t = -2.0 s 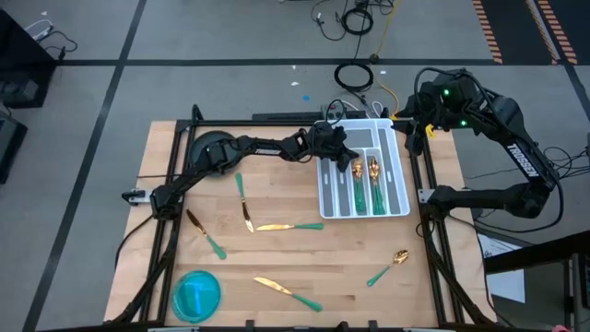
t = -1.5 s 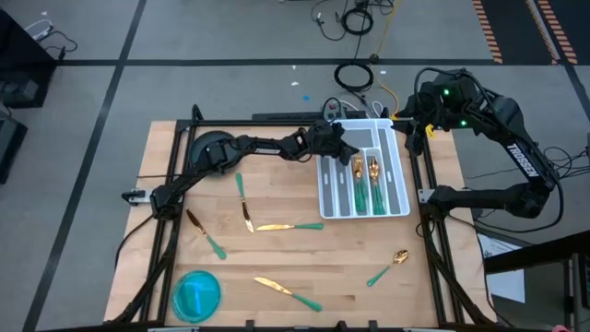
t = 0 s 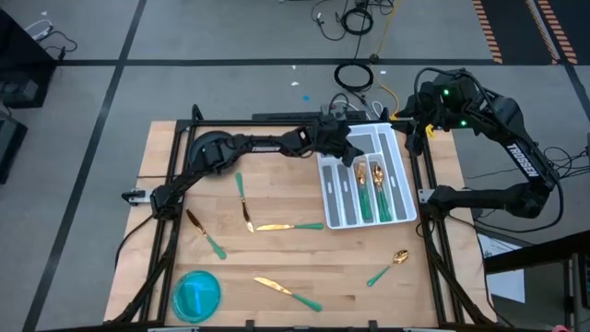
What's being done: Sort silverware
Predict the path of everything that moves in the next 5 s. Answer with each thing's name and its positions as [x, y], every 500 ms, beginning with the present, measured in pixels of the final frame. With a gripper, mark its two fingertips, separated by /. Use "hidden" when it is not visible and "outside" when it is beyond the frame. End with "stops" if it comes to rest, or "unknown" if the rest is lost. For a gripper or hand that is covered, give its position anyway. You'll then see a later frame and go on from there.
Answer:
robot's left gripper: [363, 154]/[363, 154] [365, 158]/[365, 158] [364, 158]/[364, 158] [360, 163]/[360, 163] [357, 166]/[357, 166] [357, 165]/[358, 166] [357, 163]/[359, 166] [357, 150]/[359, 154] [364, 137]/[366, 141] [317, 136]/[318, 143] [262, 160]/[264, 167]

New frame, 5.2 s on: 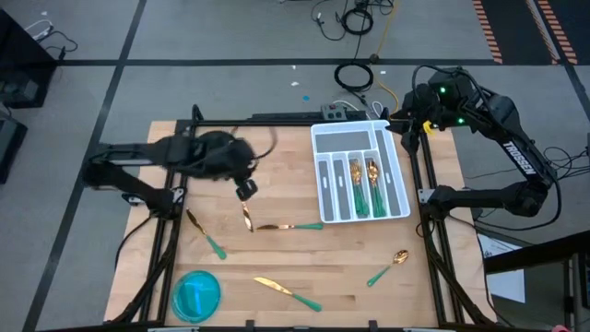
robot's left gripper: [252, 163]/[256, 169] [230, 180]/[236, 180] [241, 186]/[246, 186] [236, 188]/[246, 187] [244, 196]/[253, 194] [235, 192]/[246, 191] [233, 198]/[243, 197] [233, 200]/[241, 199] [235, 198]/[237, 198] [239, 196]/[240, 196] [251, 192]/[251, 192]
robot's right gripper: [385, 127]/[389, 118] [377, 126]/[380, 117] [371, 130]/[374, 121] stops

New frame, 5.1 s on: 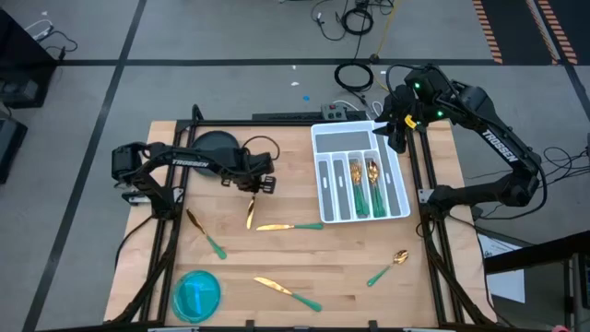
gold knife with green handle: [254, 197] [272, 174] [291, 151] [312, 149] [328, 165] [334, 178] [336, 185] [339, 188] [341, 189] stops
robot's left gripper: [255, 189]/[256, 189] [288, 163]/[289, 163] [312, 142]/[313, 143] [320, 145]/[320, 146] [328, 170]/[328, 170] [346, 176]/[345, 176] [342, 187]/[341, 187] [343, 191]/[343, 191] [343, 192]/[342, 192] [344, 192]/[341, 193] [347, 188]/[345, 189]

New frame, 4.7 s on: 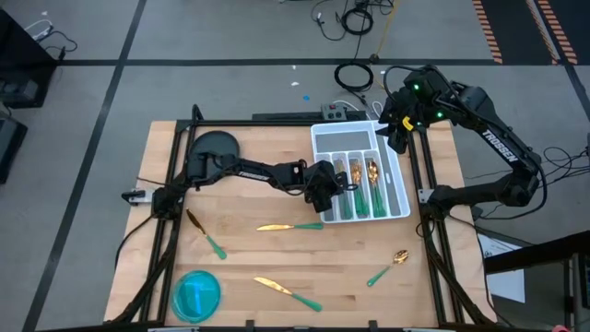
robot's left gripper: [344, 192]/[341, 193] [359, 170]/[357, 172] [302, 112]/[304, 114] [305, 121]/[308, 122] [303, 132]/[305, 133] [306, 136]/[309, 137] [308, 136]/[311, 136] [299, 140]/[300, 141] [242, 101]/[243, 101] [227, 109]/[227, 109] [228, 109]/[228, 110]
robot's right gripper: [376, 132]/[378, 123] [376, 132]/[378, 123] [379, 126]/[383, 117] [379, 126]/[383, 117] [379, 126]/[383, 117] [378, 127]/[382, 118] [378, 128]/[381, 119] [376, 123]/[381, 115] [338, 122]/[338, 122] [310, 144]/[310, 144] [307, 144]/[307, 144]

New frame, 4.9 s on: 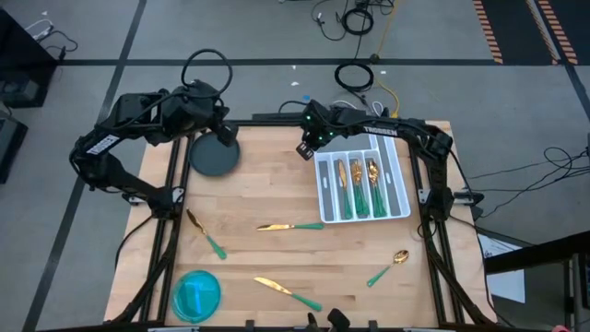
robot's left gripper: [228, 109]/[228, 110] [228, 109]/[228, 110] [228, 108]/[228, 109] [228, 108]/[228, 109] [227, 108]/[228, 109] [229, 110]/[229, 110] [235, 183]/[236, 186] [224, 234]/[222, 245] [210, 236]/[206, 249] [212, 234]/[207, 246] [208, 244]/[207, 245]
robot's right gripper: [306, 144]/[306, 144] [309, 140]/[309, 140] [308, 142]/[308, 142] [311, 145]/[311, 145] [315, 141]/[315, 141] [304, 137]/[304, 137] [339, 128]/[339, 128] [366, 139]/[368, 130] stops

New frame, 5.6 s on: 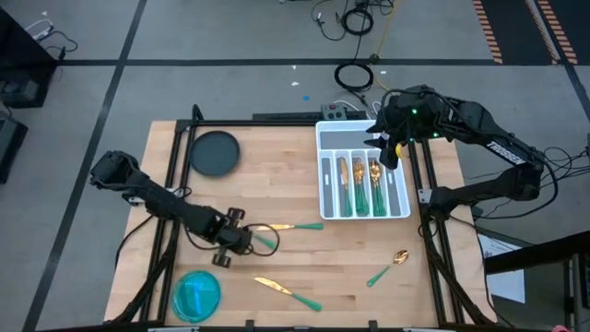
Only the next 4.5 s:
gold knife with green handle: [250, 231] [254, 230] [259, 228] stops
robot's left gripper: [239, 242]/[239, 242] [269, 223]/[268, 225] [268, 226]/[265, 233] [266, 231]/[262, 238] [264, 234]/[263, 235] [269, 231]/[269, 231] [263, 213]/[263, 213] [248, 187]/[248, 187] [238, 185]/[238, 187] [235, 187]/[235, 189]
robot's right gripper: [364, 142]/[366, 132] [365, 143]/[367, 132] [369, 148]/[371, 137] [370, 149]/[372, 137] [370, 149]/[372, 137] [370, 149]/[372, 137] [358, 163]/[360, 152] [313, 207]/[313, 197] [296, 225]/[297, 215] [300, 228]/[301, 221]

